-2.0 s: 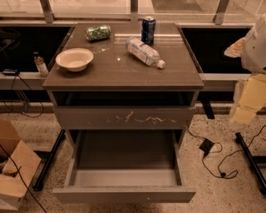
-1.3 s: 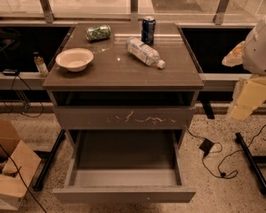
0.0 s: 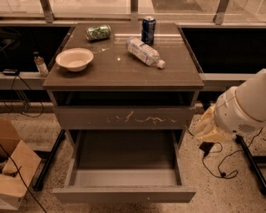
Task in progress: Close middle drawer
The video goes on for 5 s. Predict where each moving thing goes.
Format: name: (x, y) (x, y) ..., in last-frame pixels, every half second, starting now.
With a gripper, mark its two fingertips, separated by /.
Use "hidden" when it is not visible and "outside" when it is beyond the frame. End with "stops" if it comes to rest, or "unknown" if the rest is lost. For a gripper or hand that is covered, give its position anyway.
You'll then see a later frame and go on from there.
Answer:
robot gripper: (196, 127)/(195, 137) (189, 136)/(190, 145) (178, 150)/(179, 157) (169, 161)/(171, 167) (164, 167)/(166, 174) (156, 169)/(157, 175) (156, 174)/(157, 181) (155, 176)/(156, 183) (154, 183)/(156, 188) (156, 192)/(156, 196) (158, 197)/(158, 202)

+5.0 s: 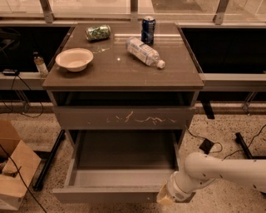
gray drawer: (125, 169) (125, 165) (126, 161) (126, 157) (126, 149) (126, 147) (126, 146) (126, 142) (126, 138) (126, 135) (127, 133)
robot gripper: (158, 197)/(158, 202) (157, 196)/(158, 201) (157, 194)/(158, 198) (158, 191)/(158, 195) (159, 185)/(160, 189) (159, 185)/(160, 189) (157, 178)/(158, 182) (156, 175)/(158, 179) (156, 170)/(158, 174) (157, 158)/(158, 161) (157, 150)/(156, 159)

